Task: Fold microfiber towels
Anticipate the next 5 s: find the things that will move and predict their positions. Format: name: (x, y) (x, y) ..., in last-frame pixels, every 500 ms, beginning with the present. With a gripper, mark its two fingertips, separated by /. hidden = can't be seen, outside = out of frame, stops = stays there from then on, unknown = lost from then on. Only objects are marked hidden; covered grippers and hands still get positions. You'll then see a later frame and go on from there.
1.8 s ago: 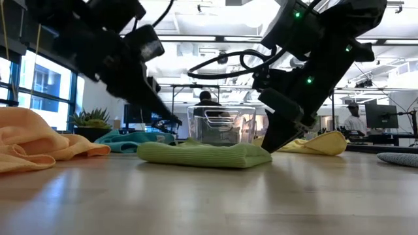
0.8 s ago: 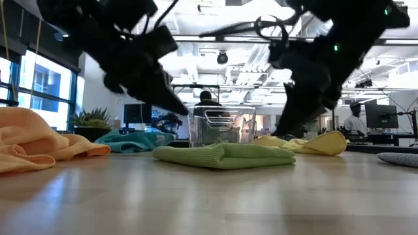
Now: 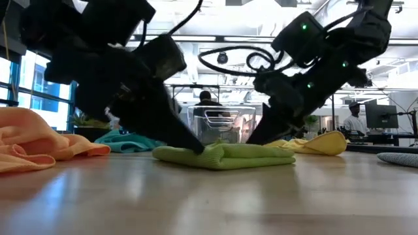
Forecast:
green microfiber towel: (223, 156) (229, 156) (235, 157) (238, 157) (232, 156) (226, 155) (228, 155) (229, 155) (229, 153) (237, 145) (241, 141)
robot's left gripper: (200, 150)/(200, 150) (185, 163)/(185, 163) (168, 149)/(168, 149) (184, 135)/(184, 135) (179, 159)/(179, 159) (167, 130)/(166, 129) (170, 150)/(158, 162) (182, 154)/(177, 163) (178, 159)/(178, 159) (198, 134)/(198, 134) (204, 128)/(204, 128)
robot's right gripper: (246, 149)/(246, 149) (257, 160)/(257, 160) (269, 159)/(269, 159) (248, 127)/(248, 127) (254, 157)/(254, 157) (253, 156)/(253, 156) (251, 154)/(251, 154) (251, 154)/(251, 154) (255, 120)/(257, 124) (230, 112)/(233, 111) (231, 150)/(233, 134)

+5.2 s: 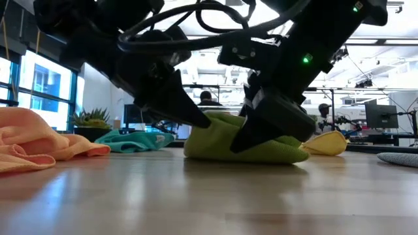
green microfiber towel: (242, 140) (243, 138) (237, 105) (230, 71) (224, 73) (222, 107) (223, 121) (220, 124) (218, 128) (216, 132) (214, 136)
robot's left gripper: (208, 124)/(208, 124) (209, 116)/(209, 113) (165, 87)/(163, 76) (150, 96)/(150, 90) (150, 100)/(151, 95) (150, 101)/(150, 96) (150, 102)/(151, 98) (149, 103)/(150, 98) (149, 103)/(149, 98) (147, 105)/(147, 100) (146, 106)/(146, 102)
robot's right gripper: (233, 149)/(234, 135) (236, 145)/(236, 144) (233, 112)/(233, 112) (229, 50)/(229, 50) (222, 56)/(222, 56) (219, 95)/(219, 95) (221, 105)/(221, 105) (214, 112)/(214, 112) (214, 104)/(215, 104) (219, 129)/(220, 130) (224, 142)/(224, 142)

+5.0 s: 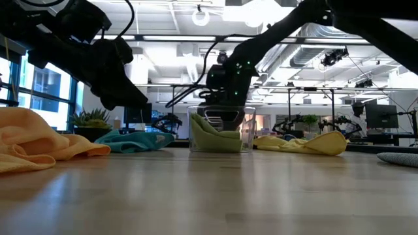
green microfiber towel: (214, 136) (218, 139) (225, 142) (229, 143) (236, 143) (241, 144) (242, 144) (234, 144) (231, 144) stops
clear plastic bin: (221, 129) (225, 129) (231, 129) (234, 129) (240, 129) (242, 129) (242, 129) (235, 129) (232, 129) stops
robot's left gripper: (146, 106)/(146, 102) (146, 107)/(146, 102) (145, 108)/(145, 104) (145, 109)/(145, 104) (145, 109)/(144, 105) (143, 111)/(143, 107) (141, 114)/(141, 110) (141, 113)/(141, 111) (141, 106)/(141, 106) (94, 97)/(87, 92) outside
robot's right gripper: (224, 142)/(224, 142) (227, 148)/(227, 148) (225, 128)/(225, 128) (234, 149)/(234, 149) (240, 148)/(240, 148) (241, 126)/(241, 126) (278, 120)/(278, 120) (262, 127)/(262, 127) (260, 94)/(260, 94) (254, 75)/(254, 75) (260, 62)/(260, 62)

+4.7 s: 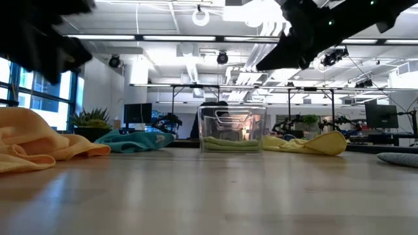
orange microfiber towel: (38, 142) (38, 142) (38, 142) (34, 128) (54, 115) (91, 108) (122, 103) (125, 102) (127, 100) (145, 90) (169, 77)
robot's left gripper: (53, 83)/(32, 73) outside outside outside outside outside outside outside outside outside outside
robot's right gripper: (256, 68)/(256, 68) (261, 59)/(261, 59) (268, 51)/(268, 51) (271, 47)/(271, 47) (270, 48)/(270, 48) (245, 61)/(243, 71) (172, 109)/(182, 120) (180, 62)/(191, 72) (163, 76)/(169, 82) (186, 69)/(187, 70) (222, 24)/(222, 24)

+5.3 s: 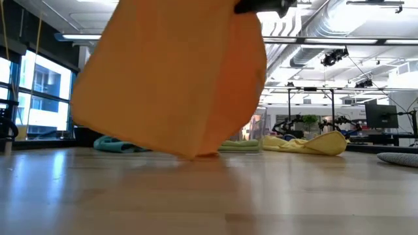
orange microfiber towel: (173, 74) (188, 73) (203, 73) (189, 110) (168, 131) (173, 157) (176, 159) (196, 161) (196, 161) (196, 161) (206, 163)
robot's left gripper: outside outside outside (107, 9)/(107, 9) (102, 74)/(102, 74) (101, 76)/(103, 76) (78, 73)/(78, 73) (85, 90)/(85, 90) (130, 110)/(130, 110) (154, 132)/(154, 132) (133, 158)/(133, 158)
robot's right gripper: (235, 10)/(235, 10) outside outside (262, 53)/(262, 53) (260, 88)/(264, 92) (278, 90)/(278, 92) (296, 162)/(296, 162) (331, 137)/(331, 137) (256, 118)/(256, 118) (241, 160)/(242, 160) (259, 156)/(259, 156)

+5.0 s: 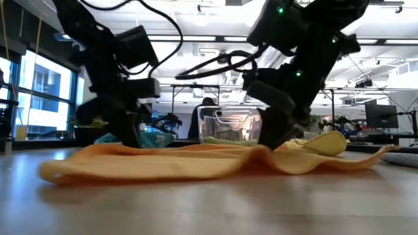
orange microfiber towel: (206, 163) (178, 180) (186, 187) (186, 187) (186, 187) (186, 187) (189, 186) (190, 186) (191, 186) (193, 187) (231, 181)
robot's left gripper: (133, 158)/(133, 158) (82, 164)/(82, 164) (138, 117)/(138, 117) (173, 150)/(173, 150) (167, 145)/(167, 145) (168, 144)/(168, 144) (171, 145)/(171, 145) (180, 131)/(180, 131) (195, 149)/(195, 149) (188, 150)/(188, 150) (164, 155)/(164, 155)
robot's right gripper: (259, 156)/(259, 156) (264, 134)/(264, 134) (258, 154)/(258, 154) (251, 159)/(251, 159) (259, 161)/(259, 161) (258, 161)/(258, 161) (261, 162)/(261, 162) (260, 161)/(260, 161) (252, 157)/(252, 157) (259, 161)/(259, 161) (266, 159)/(266, 159)

